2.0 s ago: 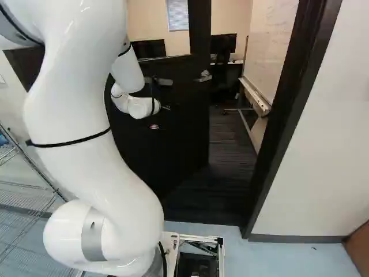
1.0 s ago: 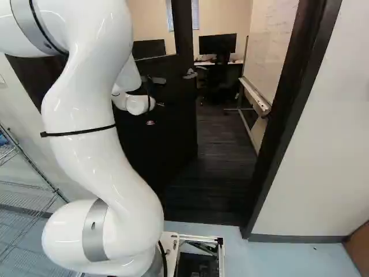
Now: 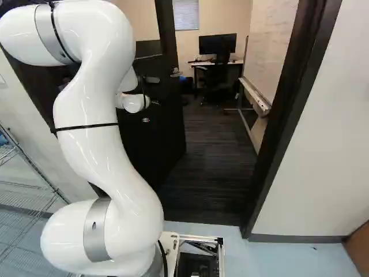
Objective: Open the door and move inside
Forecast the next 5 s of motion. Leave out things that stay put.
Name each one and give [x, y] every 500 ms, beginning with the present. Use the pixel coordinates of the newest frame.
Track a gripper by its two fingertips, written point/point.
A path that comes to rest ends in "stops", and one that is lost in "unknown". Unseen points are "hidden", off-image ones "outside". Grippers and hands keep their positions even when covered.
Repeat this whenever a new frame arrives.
dark door with glass window: [138, 103] [135, 103] [130, 102] [126, 102] [122, 102] [118, 102] stops
black robot gripper: [139, 89]/[161, 91] [137, 89]/[159, 90] [133, 88]/[155, 89] [130, 88]/[150, 89] [128, 88]/[149, 89] [126, 87]/[146, 88] [126, 87]/[146, 88] [131, 87]/[151, 88] [136, 87]/[156, 88] [142, 87]/[163, 88] [148, 87]/[168, 88]

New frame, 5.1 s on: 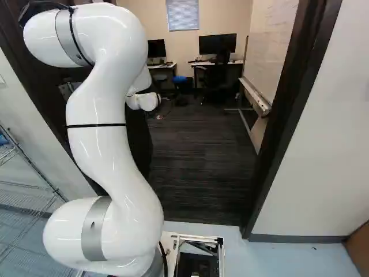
black robot gripper: [149, 87]/[170, 88] [155, 86]/[175, 87] [160, 86]/[181, 87] [165, 86]/[186, 88] [165, 87]/[188, 89] [165, 89]/[188, 90] [164, 90]/[188, 92] [161, 95]/[187, 96] [156, 105]/[186, 107] [151, 117]/[185, 119] [147, 125]/[184, 127]

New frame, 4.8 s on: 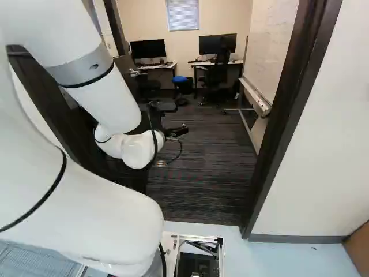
dark door with glass window: [115, 102] [115, 102] [115, 102] [111, 104] [106, 108] [98, 113] [86, 119] [76, 125] [65, 132] [59, 137] [51, 143]

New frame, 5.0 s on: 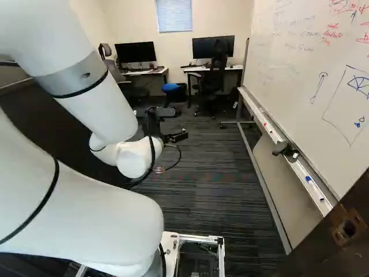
dark door with glass window: [51, 143] [44, 148] [39, 152] [33, 158] [28, 164] [21, 172] [15, 182] [9, 195] [7, 216] [9, 242] [14, 264]

